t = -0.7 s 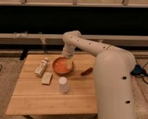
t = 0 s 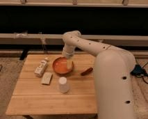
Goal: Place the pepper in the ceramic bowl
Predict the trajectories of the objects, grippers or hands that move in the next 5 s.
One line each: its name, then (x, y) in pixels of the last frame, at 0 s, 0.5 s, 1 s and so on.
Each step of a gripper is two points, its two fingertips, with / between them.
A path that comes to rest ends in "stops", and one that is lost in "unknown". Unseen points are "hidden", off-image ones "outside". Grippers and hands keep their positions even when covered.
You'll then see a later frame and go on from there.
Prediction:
dark red pepper: (87, 72) (87, 72) (87, 72) (87, 72) (87, 72) (87, 72) (87, 72) (87, 72) (87, 73) (83, 68) (76, 63)
robot's right gripper: (67, 69)/(61, 58) (67, 69)/(61, 58) (67, 69)/(61, 59) (68, 70)/(62, 59) (77, 74)/(71, 64) (82, 76)/(77, 66) (86, 77)/(82, 67) (88, 76)/(85, 69) (87, 73)/(87, 72) (84, 69)/(84, 68) (76, 61)/(75, 60)

